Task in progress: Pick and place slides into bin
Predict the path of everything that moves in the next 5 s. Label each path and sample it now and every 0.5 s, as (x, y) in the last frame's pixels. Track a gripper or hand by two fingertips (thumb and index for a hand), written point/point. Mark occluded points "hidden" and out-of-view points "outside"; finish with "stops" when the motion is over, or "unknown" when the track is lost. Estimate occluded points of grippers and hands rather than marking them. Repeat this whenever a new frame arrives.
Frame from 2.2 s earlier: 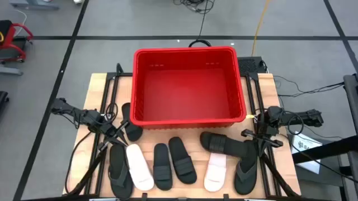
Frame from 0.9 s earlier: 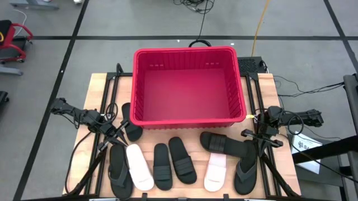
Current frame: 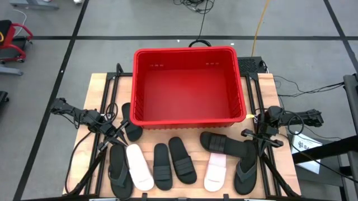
robot's left gripper: (127, 146)/(126, 147) (127, 146)/(126, 147) (127, 146)/(126, 147) (127, 146)/(126, 147) (127, 145)/(127, 145) (126, 129)/(125, 130) (133, 119)/(133, 120) (144, 122)/(144, 123) stops
robot's right gripper: (259, 157)/(259, 157) (261, 152)/(261, 152) (269, 131)/(269, 131) (235, 114)/(235, 114) (221, 103)/(221, 103) (219, 105)/(219, 105) (221, 117)/(221, 117) (229, 135)/(229, 135) (236, 144)/(236, 144) (235, 149)/(235, 149) (232, 150)/(232, 150)

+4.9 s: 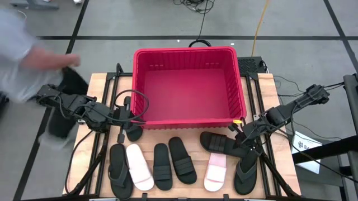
black slide sandal: (224, 145) (224, 145) (224, 145) (224, 145) (224, 145) (223, 146) (223, 148) (222, 149) (221, 146) (218, 136) (214, 112)
person's hand: (79, 58)/(78, 64) (157, 18)/(155, 22) (216, 4)/(213, 7) outside outside outside outside outside outside outside outside
robot's right gripper: (233, 149)/(233, 149) (229, 150)/(228, 148) (226, 149)/(221, 144) (223, 150)/(219, 146) (223, 149)/(219, 145) (218, 144)/(216, 142) (216, 143)/(216, 143) (213, 144)/(213, 144) (213, 139)/(213, 139) (215, 131)/(215, 131) (216, 101)/(216, 101)

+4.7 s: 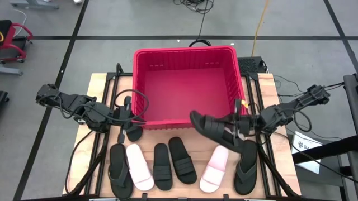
black slide sandal: (216, 131) (213, 100) (204, 85) (202, 82) (202, 82) (204, 85) stops
robot's left gripper: (147, 122)/(147, 124) (147, 121)/(147, 122) (148, 116)/(148, 117) (149, 113)/(149, 114) stops
robot's right gripper: (215, 120)/(215, 120) (218, 88)/(218, 88) (207, 73)/(207, 73) (201, 69)/(201, 69) (202, 70)/(202, 70) (204, 74)/(204, 74) (203, 78)/(203, 78) (203, 79)/(203, 79) (203, 80)/(203, 78) (200, 83)/(202, 78) (200, 78)/(202, 73)

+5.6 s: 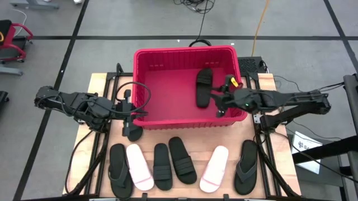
black slide sandal: (182, 161) (182, 161) (182, 161) (182, 161) (182, 161) (183, 161) (184, 162) (184, 163) (183, 163) (181, 154) (176, 122)
robot's left gripper: (149, 114)/(149, 115) (148, 120)/(148, 121) (155, 135)/(155, 136) (163, 155)/(162, 161) (174, 165)/(174, 170) (175, 159)/(174, 164) (175, 162)/(175, 167) (178, 167)/(177, 171) (179, 171)/(178, 171) (181, 168)/(181, 168) (178, 126)/(178, 126)
robot's right gripper: (207, 92)/(208, 88) (211, 104)/(211, 104) (212, 114)/(212, 114) (215, 128)/(215, 128) (218, 138)/(218, 138) (218, 138)/(218, 138) (218, 138)/(218, 138) (218, 138)/(218, 138) (218, 138)/(218, 138) (218, 138)/(218, 138) (222, 145)/(222, 145)

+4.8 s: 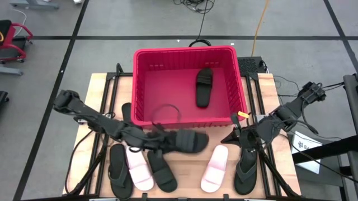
black slide sandal: (180, 141) (173, 107) (176, 94) (187, 91) (190, 93) (191, 92) (190, 91) (190, 91) (190, 91) (191, 93) (192, 94)
robot's left gripper: (181, 146)/(181, 146) (176, 115)/(176, 115) (178, 106)/(178, 106) (190, 104)/(190, 104) (193, 105)/(193, 105) (194, 102)/(194, 102) (194, 103)/(194, 103) (194, 103)/(194, 103) (195, 104)/(195, 104) stops
robot's right gripper: (222, 143)/(222, 143) (212, 134)/(212, 134) (210, 114)/(210, 113) (208, 104)/(211, 98) (209, 98)/(212, 91) (206, 100)/(209, 92) (203, 100)/(205, 92) (204, 97)/(204, 93) (203, 99)/(205, 92) (207, 97)/(208, 89) (208, 94)/(209, 87)

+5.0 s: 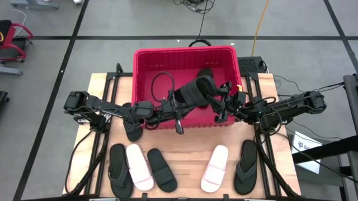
black slide sandal: (192, 94) (192, 94) (200, 89) (210, 83) (219, 82) (221, 83) (215, 84) (215, 87) (217, 91) (219, 93) (220, 93)
robot's left gripper: (196, 106)/(196, 106) (196, 105)/(196, 106) (194, 100)/(196, 106) (194, 100)/(196, 107) (188, 96)/(190, 102) (185, 95)/(187, 101) (185, 96)/(188, 102) (185, 96)/(188, 103) (185, 98)/(188, 104) (183, 98)/(186, 104) (176, 93)/(178, 100)
robot's right gripper: (208, 94)/(209, 87) (208, 91)/(208, 89) (210, 87)/(211, 85) (222, 77)/(223, 75) (224, 72)/(226, 71) (220, 72)/(221, 71) (212, 72)/(213, 71) (215, 74)/(216, 73) (215, 78)/(216, 78) (217, 79)/(218, 79) (219, 79)/(221, 78)

